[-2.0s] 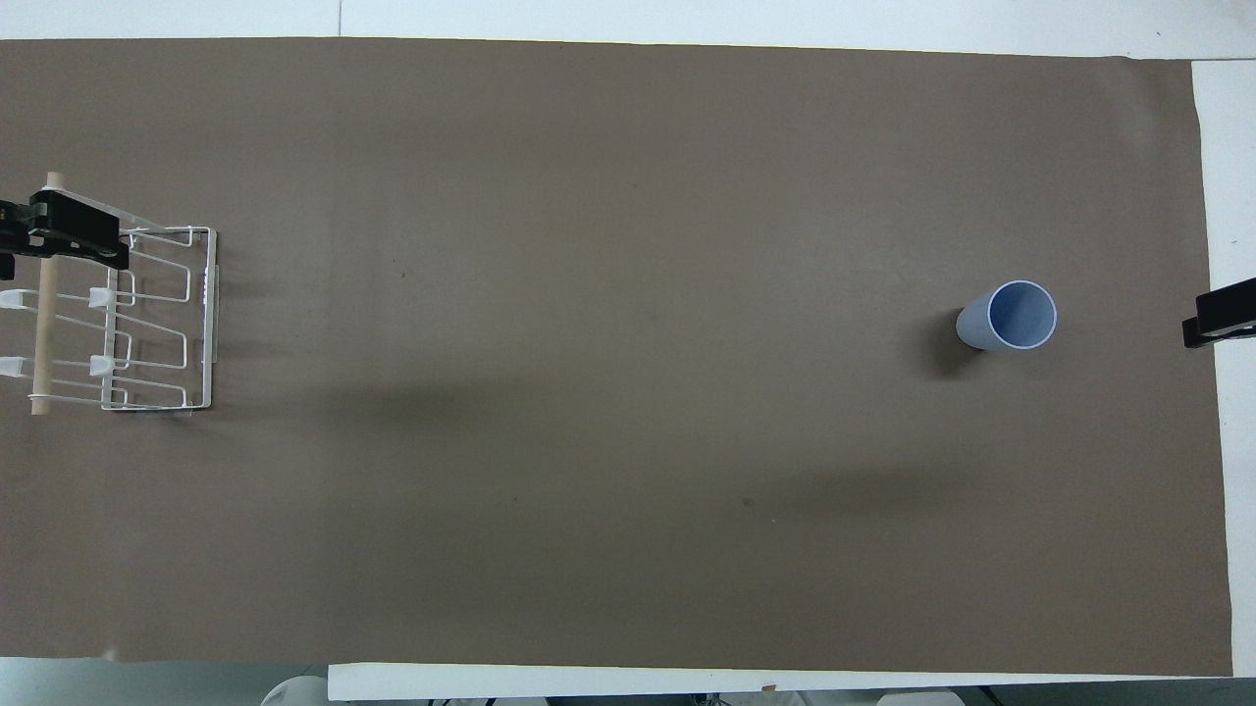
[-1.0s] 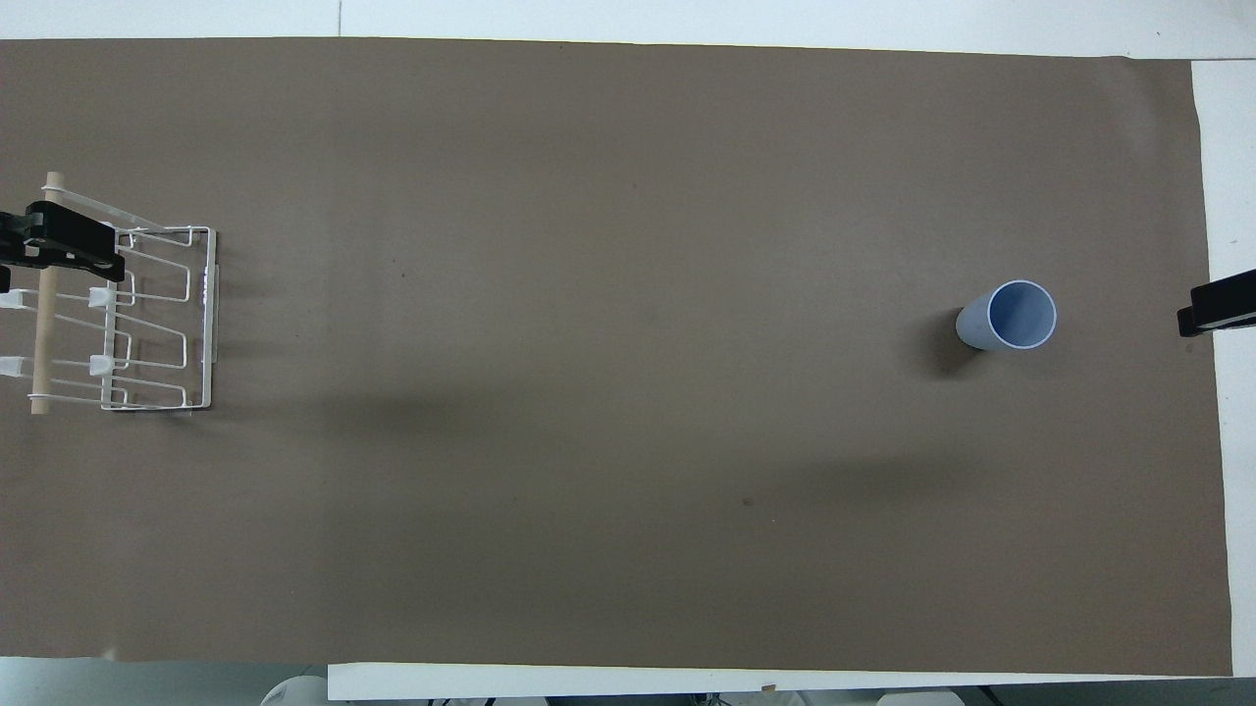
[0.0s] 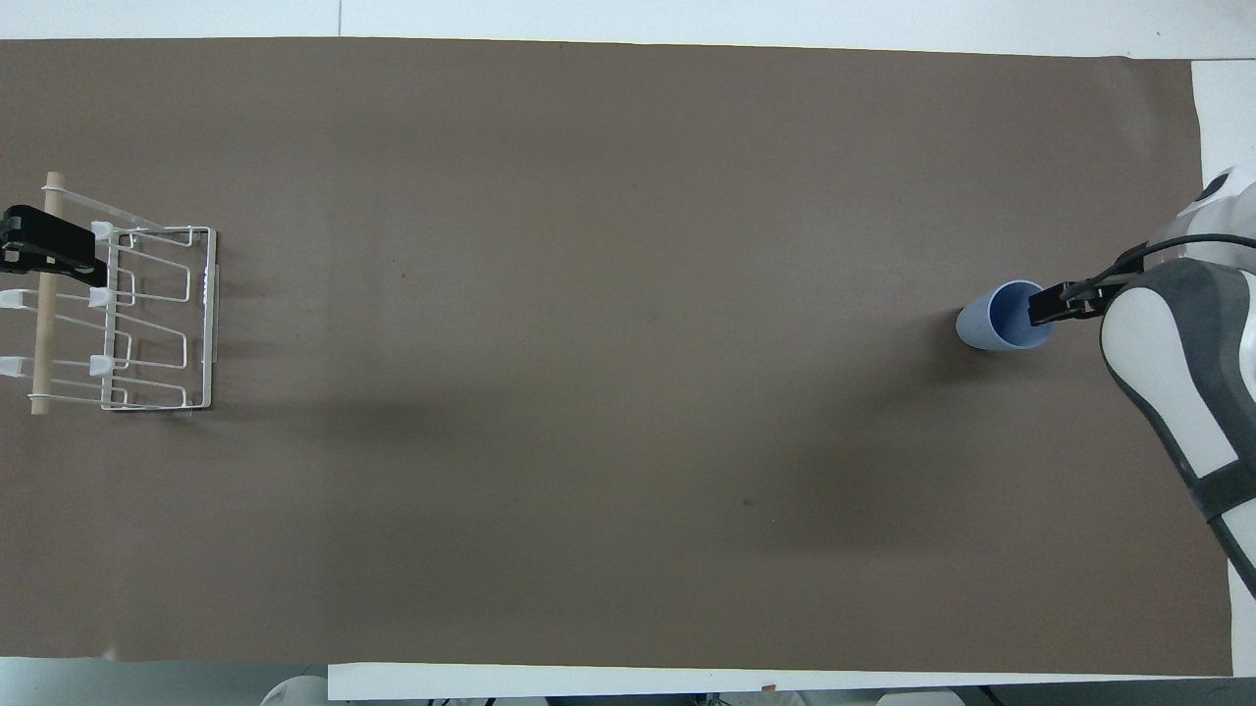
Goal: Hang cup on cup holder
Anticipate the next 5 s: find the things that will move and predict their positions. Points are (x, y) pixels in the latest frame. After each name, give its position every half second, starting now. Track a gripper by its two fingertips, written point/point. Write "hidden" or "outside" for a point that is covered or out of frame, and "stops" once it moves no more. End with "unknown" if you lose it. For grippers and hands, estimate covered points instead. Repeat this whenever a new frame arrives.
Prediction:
light blue cup: (1007, 316) (1007, 316) (1007, 316) (1007, 316) (1007, 316) (1009, 316) (924, 320) (822, 312) (737, 324) (718, 334) (714, 338)
robot's left gripper: (92, 274)/outside (96, 278)/outside (99, 282)/outside (102, 282)/outside (105, 286)/outside (126, 293)/(21, 314) (266, 281)/(188, 338) (400, 259)/(369, 347) (550, 264)/(539, 358) (610, 268)/(601, 367) (657, 296)/(647, 397)
robot's right gripper: (1111, 312)/(1037, 318) (1088, 308)/(1030, 313) (1069, 315)/(1021, 319) (1057, 319)/(1020, 323) (1043, 323)/(1026, 325) (1038, 318)/(1034, 319) (954, 328)/(951, 328) (850, 329)/(848, 327) (761, 344)/(760, 342) (742, 354)/(741, 352) (737, 360)/(736, 358)

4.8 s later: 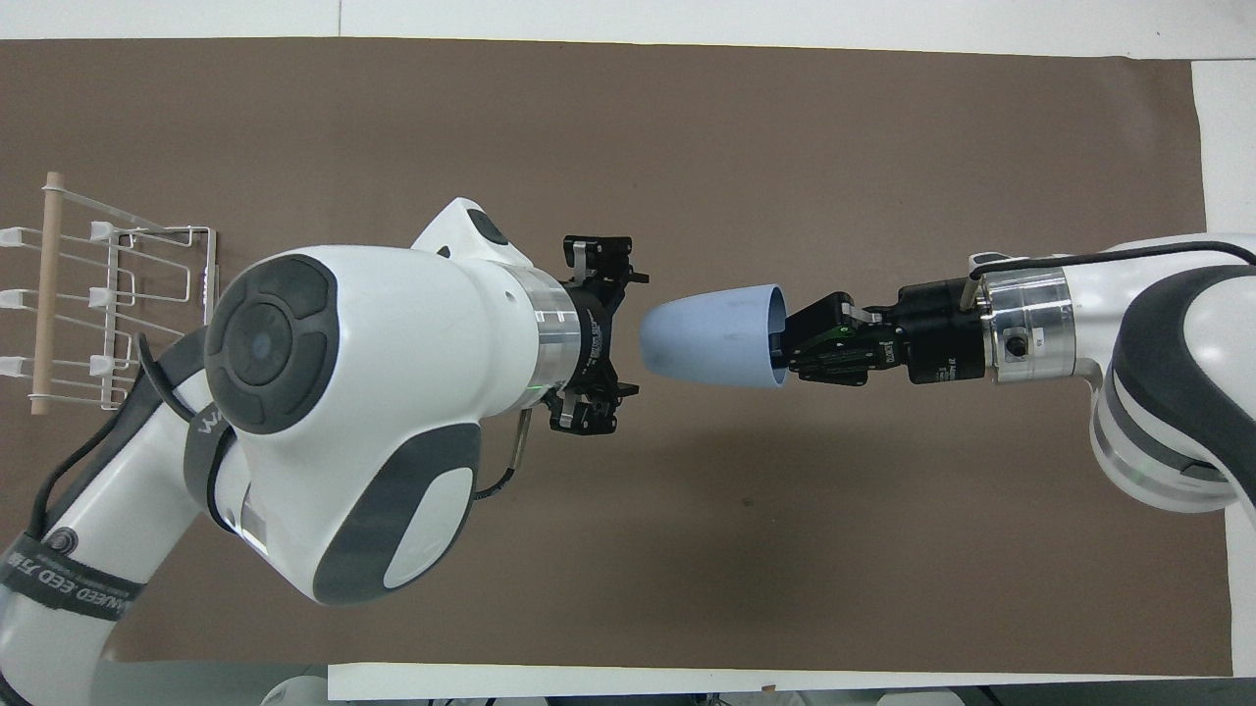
light blue cup: (714, 337) (714, 339) (714, 340) (714, 341) (713, 346) (650, 350) hidden hidden hidden (109, 236) (63, 207)
robot's left gripper: (633, 277)/(624, 377) (677, 297)/(669, 400) (708, 282)/(707, 387) (723, 294)/(722, 379) (722, 302)/(719, 388) (682, 315)/(674, 398) (459, 265)/(449, 344) (249, 249)/(233, 326) (134, 241)/(121, 314) (94, 203)/(83, 275) (52, 172)/(40, 243)
robot's right gripper: (738, 359)/(737, 357) (736, 361)/(735, 359) (736, 361)/(734, 359) (736, 363)/(735, 360) (737, 367)/(731, 358) (794, 368)/(759, 338) (910, 361)/(847, 354) (1117, 330)/(1025, 335) outside/(1191, 359) outside/(1175, 358) outside/(1175, 359)

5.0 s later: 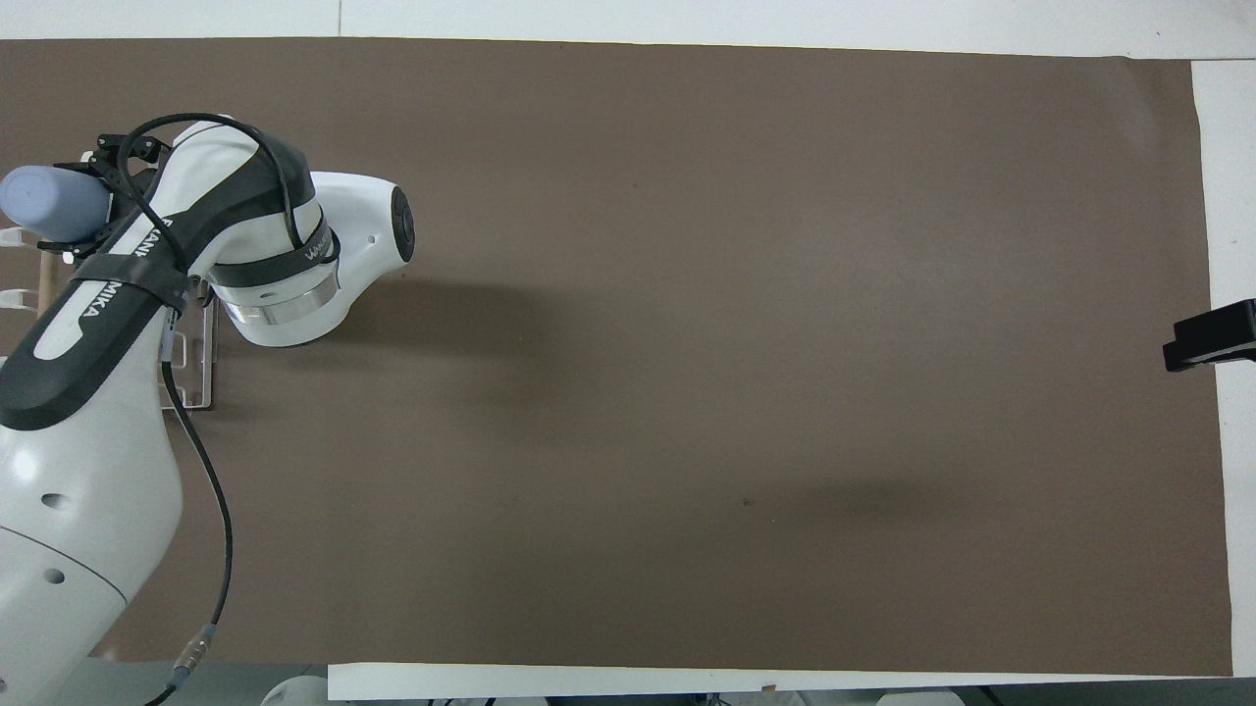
light blue cup: (63, 206) (71, 204) (70, 202) (79, 211) (106, 225) (121, 234) (137, 243) stops
robot's left gripper: (52, 171)/(40, 242) (64, 167)/(49, 236) (57, 168)/(42, 236) (73, 180)/(55, 245) (100, 190)/(81, 252) (115, 199)/(96, 259) (109, 194)/(89, 267) (51, 173)/(40, 257) (79, 179)/(85, 264) (80, 194)/(93, 275) outside

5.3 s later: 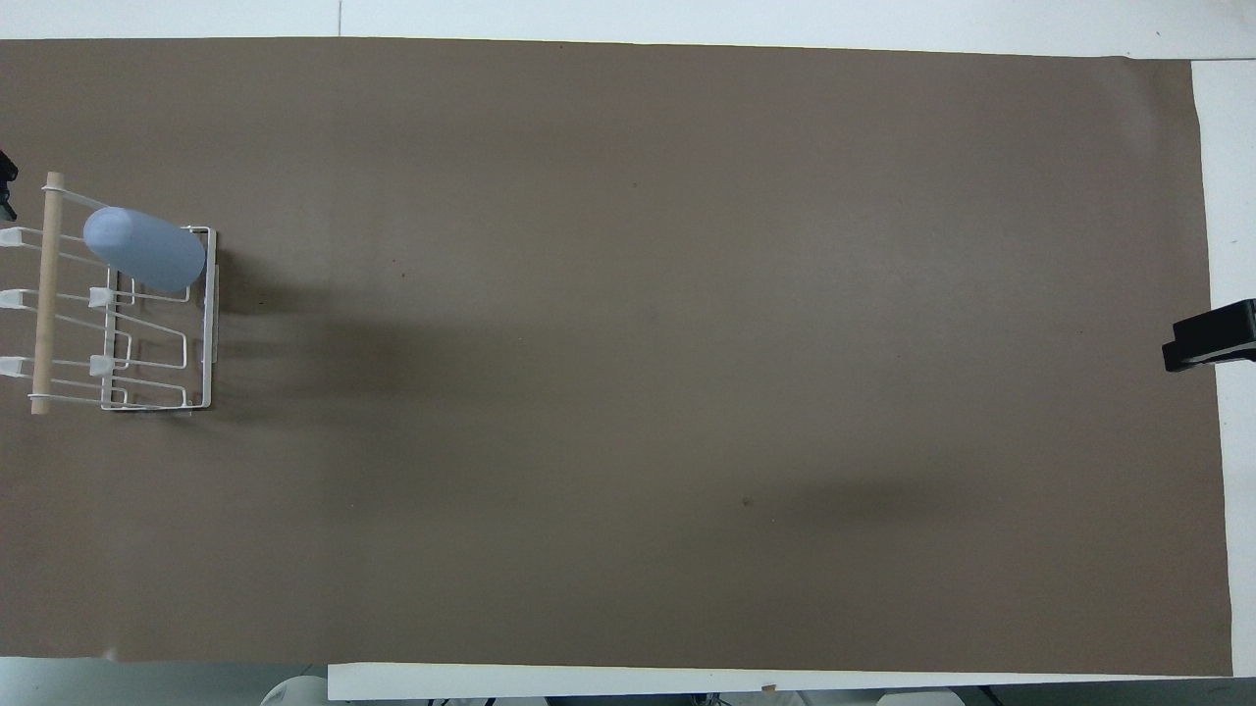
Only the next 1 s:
robot's left gripper: outside (8, 219)/outside (83, 285)/outside

